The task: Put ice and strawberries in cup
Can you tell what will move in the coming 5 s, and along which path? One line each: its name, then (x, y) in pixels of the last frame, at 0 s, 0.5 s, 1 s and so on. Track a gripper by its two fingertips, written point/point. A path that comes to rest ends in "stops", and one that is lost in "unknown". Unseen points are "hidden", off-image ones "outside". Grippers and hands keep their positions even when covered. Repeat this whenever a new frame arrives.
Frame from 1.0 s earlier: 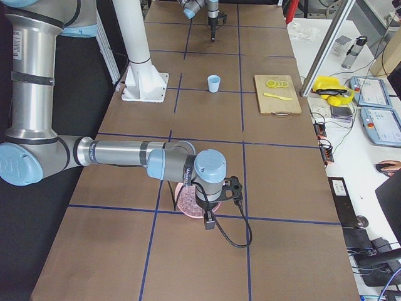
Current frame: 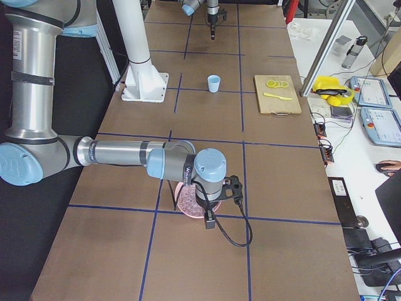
small red strawberry: (212, 38) (215, 39) (218, 54) (220, 69) (218, 73) (217, 77) hidden hidden hidden hidden hidden
robot's left gripper: (211, 38)/(211, 40) (213, 38)/(214, 41) (212, 56)/(214, 58) (216, 70)/(218, 73) (212, 75)/(214, 78) (210, 71)/(215, 79) (210, 58)/(212, 66) (215, 28)/(212, 35) (221, 2)/(216, 8) outside outside

